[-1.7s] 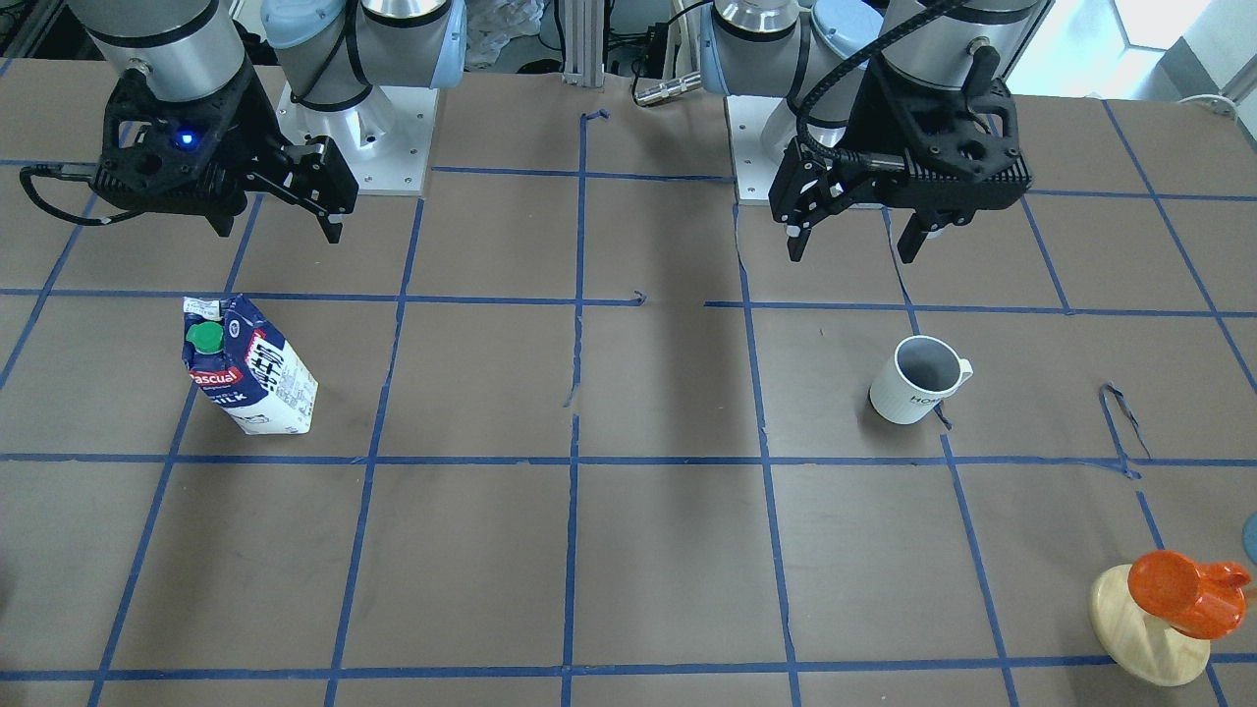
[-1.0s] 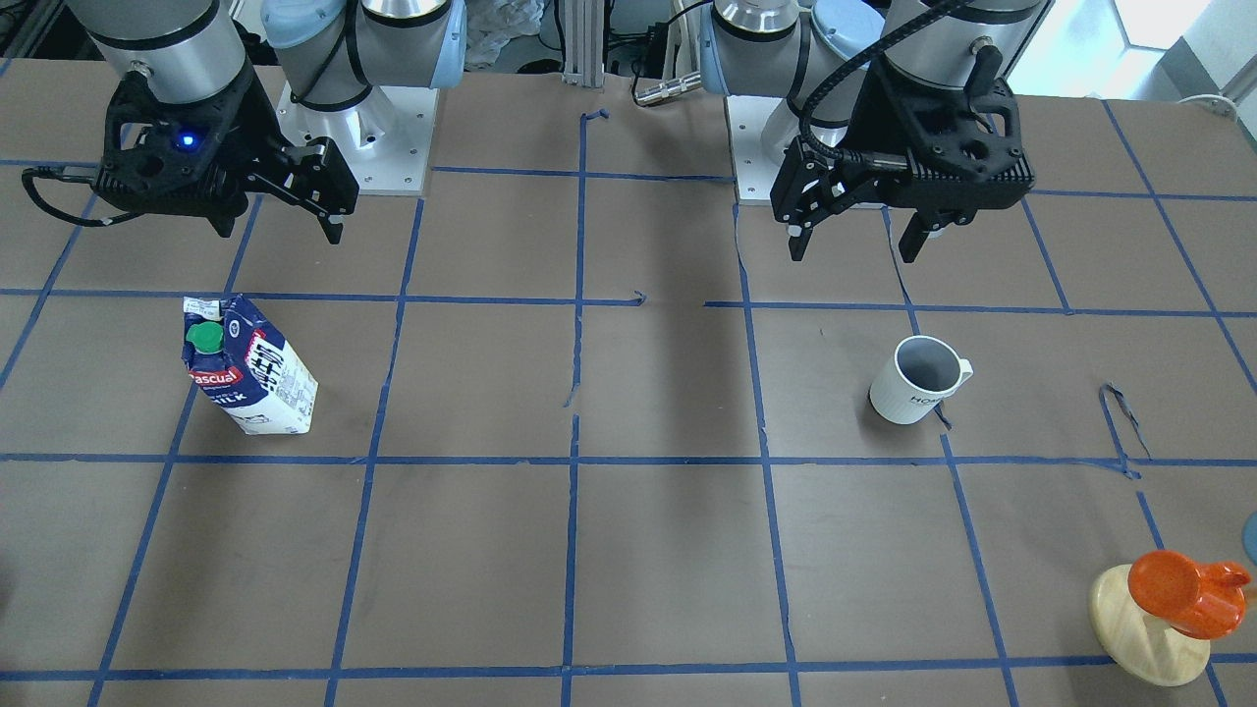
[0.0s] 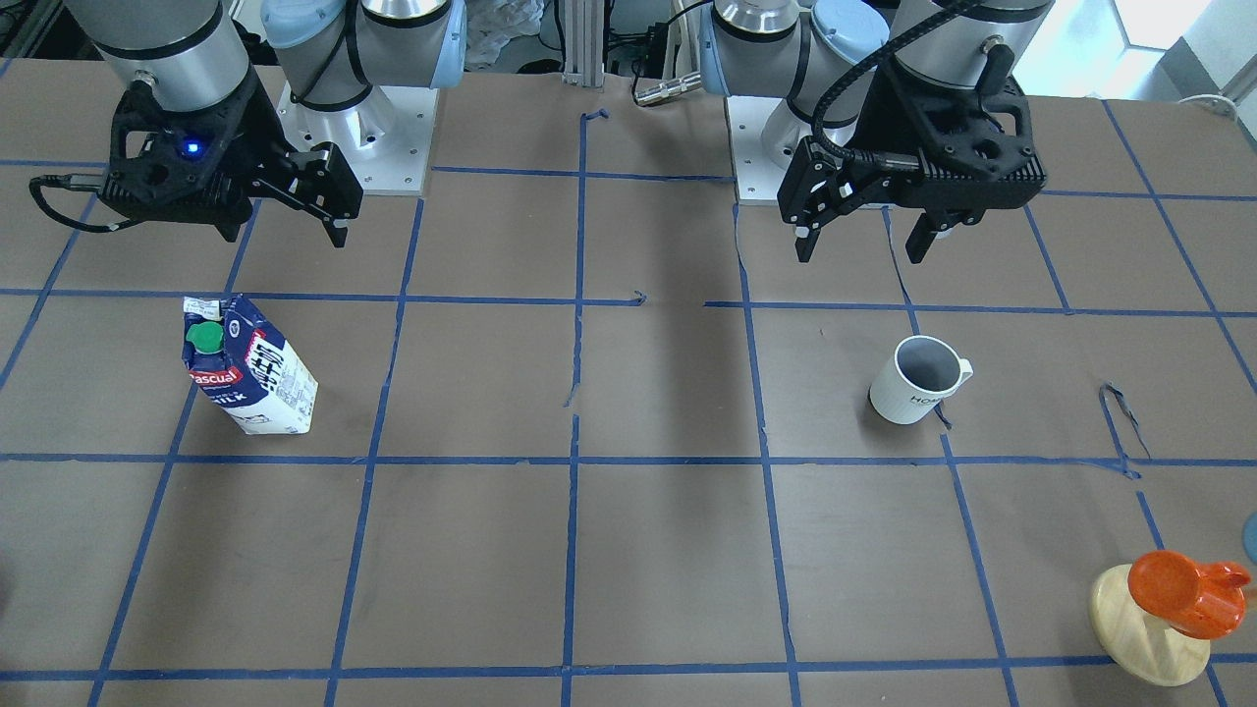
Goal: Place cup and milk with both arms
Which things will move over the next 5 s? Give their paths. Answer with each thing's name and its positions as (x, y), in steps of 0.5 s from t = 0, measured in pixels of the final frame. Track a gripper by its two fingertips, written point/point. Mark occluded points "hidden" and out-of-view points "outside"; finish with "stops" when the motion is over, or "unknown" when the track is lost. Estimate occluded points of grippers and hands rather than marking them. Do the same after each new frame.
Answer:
white mug: (917, 379) (917, 379) (917, 379) (917, 379) (917, 379) (917, 379) (917, 379) (917, 379) (918, 379) (920, 381) (876, 384)
robot's left gripper: (906, 255)/(806, 254) (907, 256)/(806, 255) (908, 255)/(808, 254) (909, 254)/(809, 254) (910, 255)/(809, 254) (939, 276)/(847, 281) (985, 340)/(906, 340) (956, 369)/(887, 366) (930, 365)/(872, 369) (903, 370)/(894, 371) (877, 373)/(874, 374)
robot's right gripper: (337, 239)/(239, 232) (332, 255)/(236, 248) (336, 271)/(241, 264) (337, 272)/(243, 265) (335, 263)/(242, 255) (304, 260)/(209, 248) (252, 258)/(152, 237) (181, 291)/(85, 265) (209, 305)/(117, 291) (227, 315)/(138, 307) (243, 327)/(158, 321)

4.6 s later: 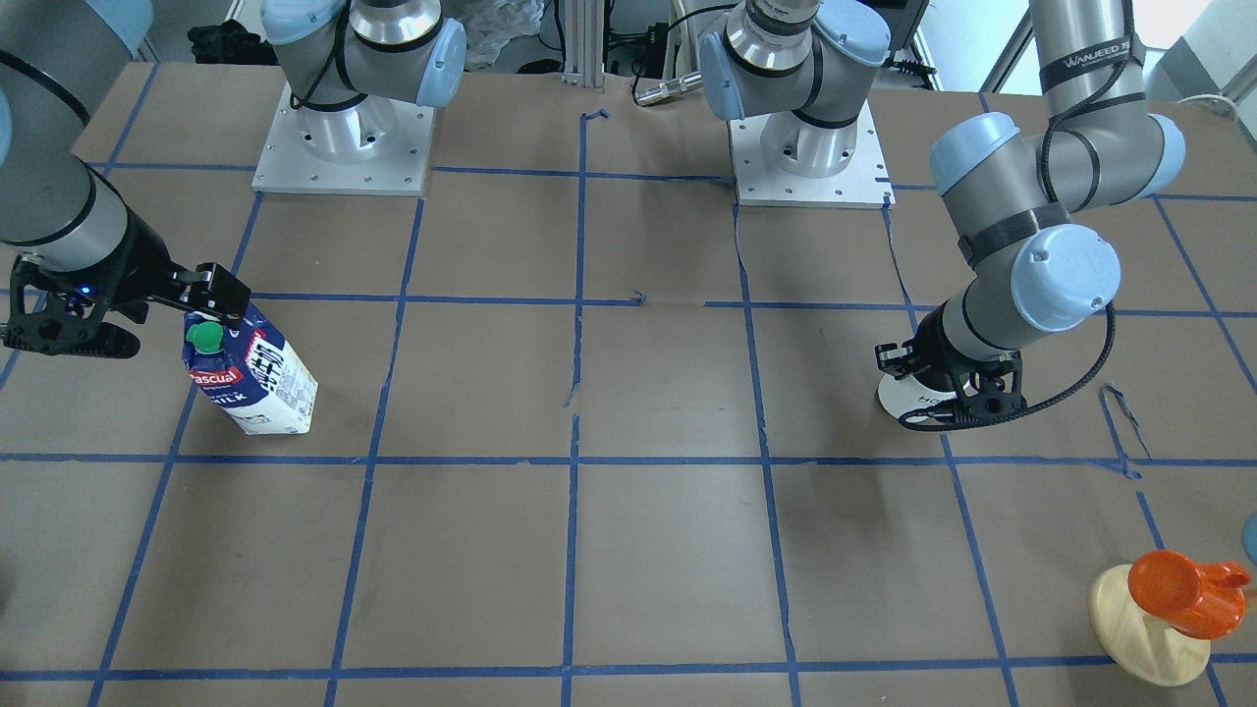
white mug: (921, 381) (862, 384) (760, 384) (651, 383) (591, 391) (571, 406) stops
blue and white milk carton: (249, 367) (249, 367) (249, 367) (249, 367) (245, 368) (237, 371) (255, 387) (284, 405) (385, 415) (448, 413) (471, 409)
robot's left gripper: (901, 371)/(896, 371) (854, 373)/(850, 374) (705, 356)/(701, 357) (580, 367)/(576, 368) (536, 401)/(532, 403) (546, 401)/(517, 410) (635, 368)/(556, 388) (803, 305)/(715, 313) (869, 228)/(781, 233) (925, 248)/(833, 246) (940, 265)/(845, 264)
robot's right gripper: (232, 318)/(144, 310) (246, 331)/(161, 325) (249, 335)/(168, 329) (242, 338)/(178, 332) (232, 340)/(188, 336) (222, 342)/(187, 339) (215, 351)/(180, 348) (269, 371)/(234, 369) (376, 387)/(340, 385) (453, 373)/(419, 372) (487, 374)/(451, 375)

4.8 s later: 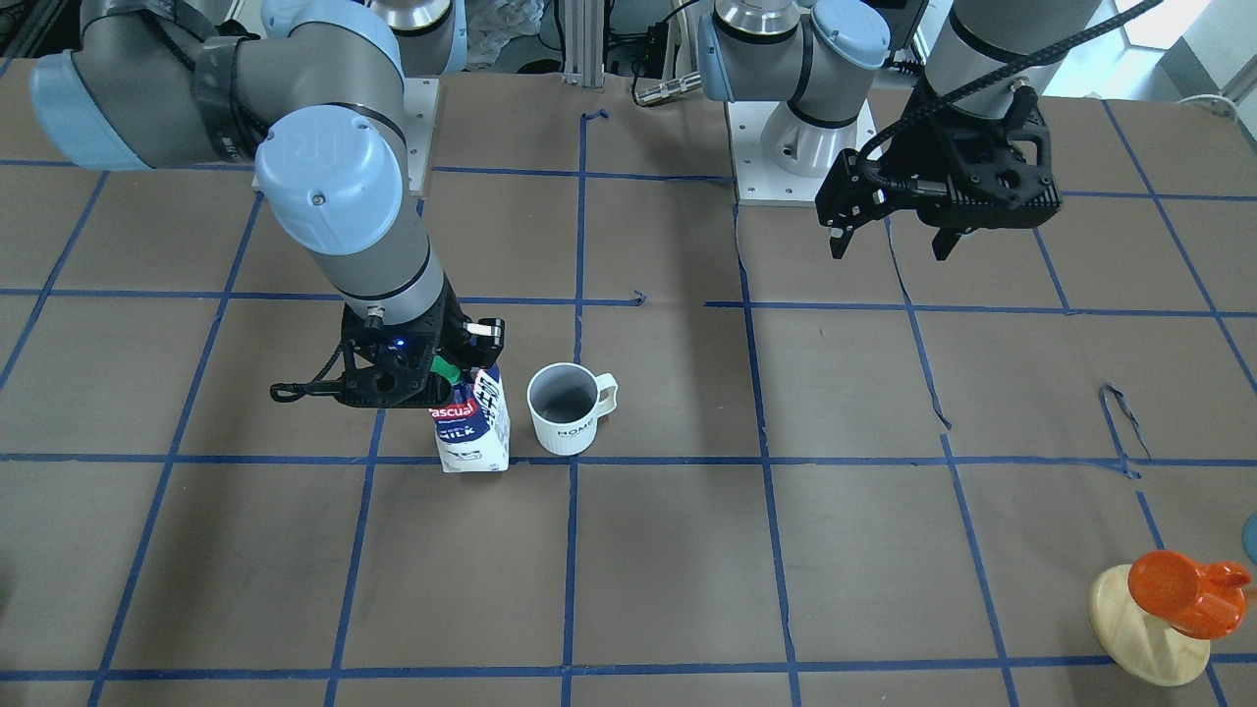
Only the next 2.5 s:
robot's left gripper: (938, 260)/(843, 258) (939, 266)/(844, 264) (939, 267)/(843, 265) (937, 260)/(843, 264) (919, 247)/(825, 253) (918, 241)/(823, 246)
robot's right gripper: (476, 372)/(442, 372) (492, 375)/(454, 376) (491, 371)/(405, 372) (388, 333)/(300, 322) (314, 290)/(224, 274) (348, 238)/(254, 226)

